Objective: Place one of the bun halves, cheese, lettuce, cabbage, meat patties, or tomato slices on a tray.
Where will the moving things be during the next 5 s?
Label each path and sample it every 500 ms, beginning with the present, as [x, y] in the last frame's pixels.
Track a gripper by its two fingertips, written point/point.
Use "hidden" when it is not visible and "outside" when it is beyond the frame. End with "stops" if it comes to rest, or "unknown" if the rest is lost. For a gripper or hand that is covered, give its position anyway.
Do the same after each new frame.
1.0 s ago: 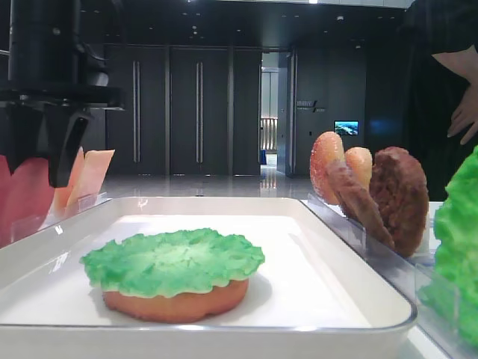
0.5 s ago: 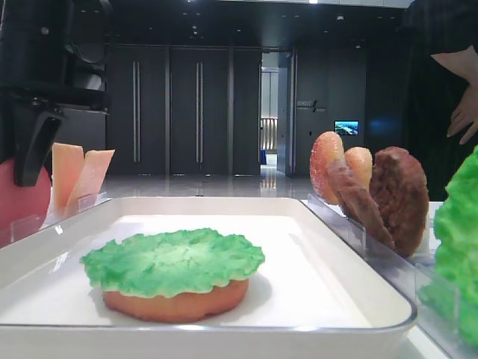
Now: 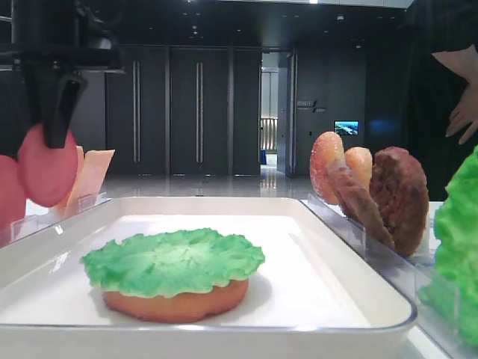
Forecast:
red tomato slice: [48, 165] [72, 96] [113, 57] [149, 78] [180, 139] [201, 185] [202, 205] [203, 225] [199, 231] [189, 243] [186, 253]
black robot gripper: [55, 147]/[46, 144] [76, 76]/[63, 75] [116, 34]/[101, 37] [148, 52]/[131, 59] [175, 111]/[157, 120] [193, 156]/[173, 166] [194, 177]/[172, 188] [194, 198]/[172, 210] [187, 196]/[158, 220] [151, 174]/[111, 211] [109, 147]/[69, 178]

